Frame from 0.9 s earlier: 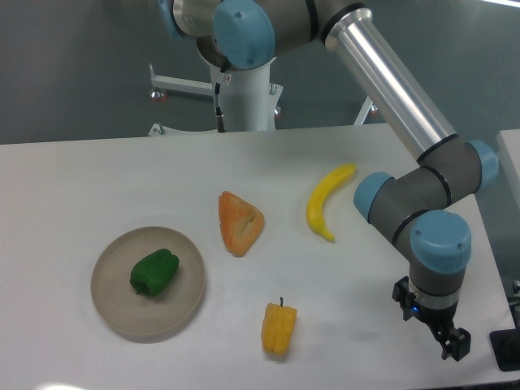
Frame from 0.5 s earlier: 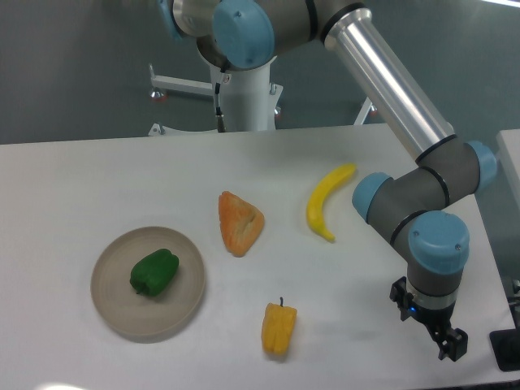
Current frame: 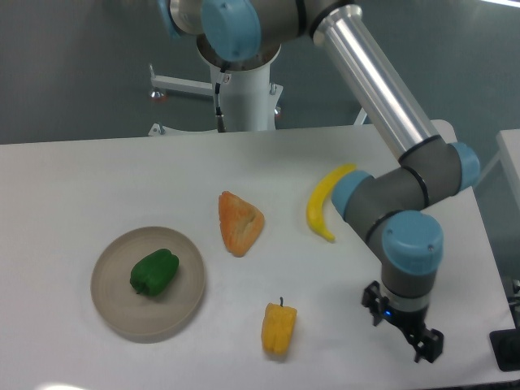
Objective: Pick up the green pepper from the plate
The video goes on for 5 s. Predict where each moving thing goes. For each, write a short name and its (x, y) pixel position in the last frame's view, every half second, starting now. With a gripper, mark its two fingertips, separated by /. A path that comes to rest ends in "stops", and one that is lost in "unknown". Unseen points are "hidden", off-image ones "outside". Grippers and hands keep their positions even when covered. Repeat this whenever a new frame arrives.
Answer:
gripper: (422, 361)/(384, 328) (341, 317)/(297, 293) (252, 280)/(208, 258) (212, 269)/(170, 246) (199, 263)/(158, 241) (193, 268)/(154, 244) (186, 271)/(149, 245) (179, 275)/(144, 248) (172, 273)/(139, 246) (171, 276)/(139, 249) (160, 270)/(148, 260)

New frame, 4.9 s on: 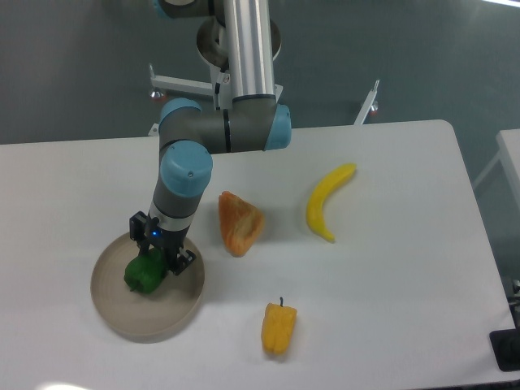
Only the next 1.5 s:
green pepper: (146, 271) (147, 274) (175, 284) (238, 291)
gripper: (161, 271)/(148, 260) (159, 269)/(148, 261) (185, 283)/(174, 275) (250, 292)/(237, 284)

